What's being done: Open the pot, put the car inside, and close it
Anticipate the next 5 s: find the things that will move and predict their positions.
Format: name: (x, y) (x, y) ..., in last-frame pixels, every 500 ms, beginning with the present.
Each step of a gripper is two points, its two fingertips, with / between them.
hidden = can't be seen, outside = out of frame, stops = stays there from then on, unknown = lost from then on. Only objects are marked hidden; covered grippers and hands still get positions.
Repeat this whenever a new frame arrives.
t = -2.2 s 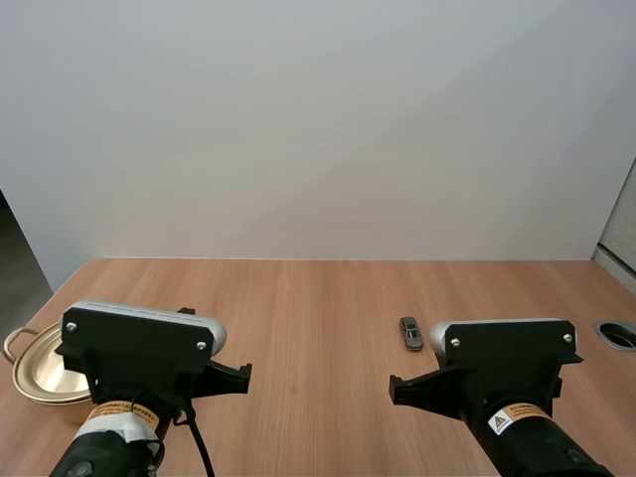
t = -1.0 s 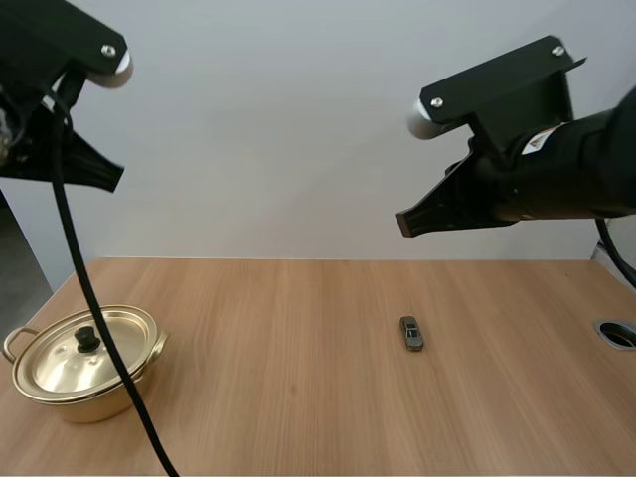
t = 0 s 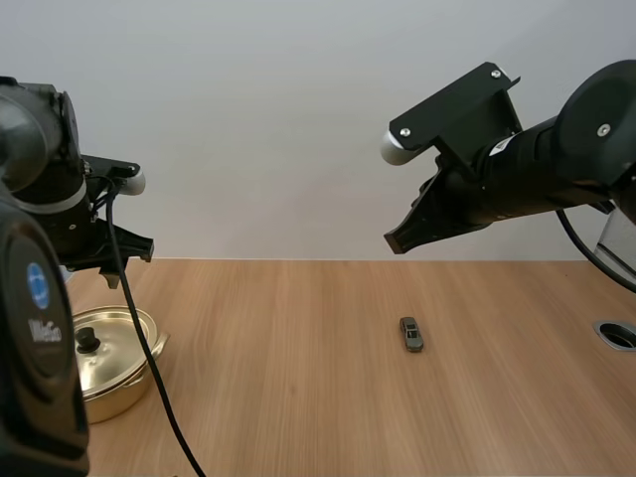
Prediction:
gold pot lid with black knob: (86, 353) (86, 353) (86, 353) (86, 351) (115, 246) (130, 108) (129, 55) (126, 24) (121, 0) (111, 0) (102, 0)
gold two-handled pot: (88, 365) (88, 365) (88, 365) (88, 365) (88, 365) (88, 365) (88, 365) (88, 365) (89, 367) (94, 381) (103, 388)
dark gray toy car: (411, 334) (411, 334) (411, 334) (411, 334) (411, 334) (411, 334) (394, 316) (373, 293) (327, 288) (182, 358) (69, 407)
robot's left gripper: (53, 272)/(114, 279) (48, 313)/(109, 317) (69, 327)/(111, 328) (77, 338)/(98, 339) (106, 240)/(125, 243) (110, 90)/(136, 97) (106, 34)/(139, 45) (112, 30)/(145, 41) outside outside outside
robot's right gripper: (421, 209)/(421, 209) (419, 223)/(419, 223) (419, 223)/(419, 223) (420, 227)/(420, 227) (407, 270)/(441, 263) (401, 300)/(440, 293) (398, 322)/(435, 314) (405, 339)/(423, 334) (317, 261)/(332, 253) (148, 269)/(165, 258) (50, 408)/(64, 383)

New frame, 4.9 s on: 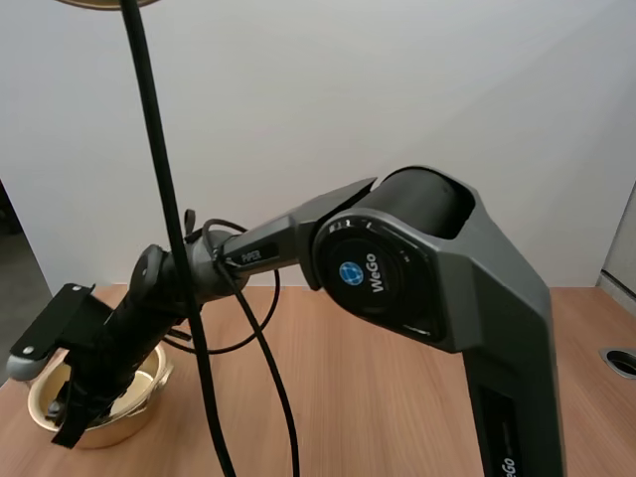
gold pot lid with black knob: (103, 0) (94, 0) (91, 0) (81, 0) (70, 0) (64, 128) (91, 246) (123, 285) (134, 292) (139, 291) (142, 292)
gold two-handled pot: (97, 393) (126, 369) (149, 341) (151, 331) (148, 325) (146, 318) (144, 312) (144, 309) stops
dark gray toy car: (66, 413) (84, 384) (109, 329) (129, 324) (148, 333) (153, 331) (151, 325) hidden hidden hidden hidden
robot's left gripper: outside outside outside outside outside outside/(21, 88) (81, 243)/(104, 245) (116, 272)/(133, 273) (137, 280)/(153, 280) (130, 271)/(161, 272) (146, 219)/(187, 229)
robot's right gripper: (58, 392)/(72, 369) (65, 384)/(81, 354) (104, 316)/(118, 299) (125, 292)/(137, 276) (139, 296)/(159, 271) (232, 183)/(232, 183) (378, 65)/(378, 65) (478, 6)/(478, 6) (483, 15)/(483, 15) (482, 18)/(482, 18) (485, 41)/(485, 41)

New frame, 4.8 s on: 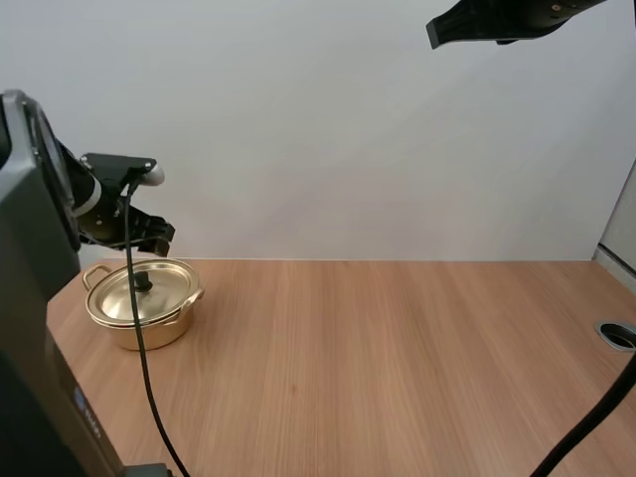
robot's left gripper: (127, 245)/(168, 252) (182, 212)/(225, 228) (164, 223)/(221, 217) (164, 288)/(227, 292) (171, 318)/(233, 325) (140, 329)/(205, 325) (178, 332)/(239, 335) (179, 336)/(239, 336) (179, 338)/(211, 338) (182, 340)/(182, 340) (183, 340)/(183, 340)
robot's right gripper: (488, 20)/(488, 20) (479, 46)/(479, 46) (464, 136)/(464, 136) (446, 279)/(446, 279) (458, 352)/(458, 352) stops

